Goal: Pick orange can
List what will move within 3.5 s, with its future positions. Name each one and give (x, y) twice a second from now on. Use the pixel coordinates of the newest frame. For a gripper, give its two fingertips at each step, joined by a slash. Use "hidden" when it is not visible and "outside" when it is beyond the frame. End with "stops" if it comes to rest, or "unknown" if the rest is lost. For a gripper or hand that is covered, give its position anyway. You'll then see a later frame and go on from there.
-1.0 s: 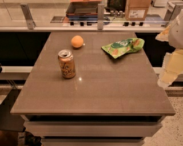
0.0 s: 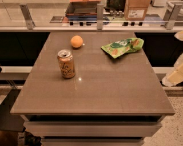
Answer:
robot gripper: (164, 83)/(175, 35) (164, 87)/(181, 47) (159, 85)/(180, 49) (153, 77)/(174, 45) (147, 77)/(167, 46) (138, 82)/(157, 51) (124, 88)/(141, 56) (109, 94)/(125, 62)

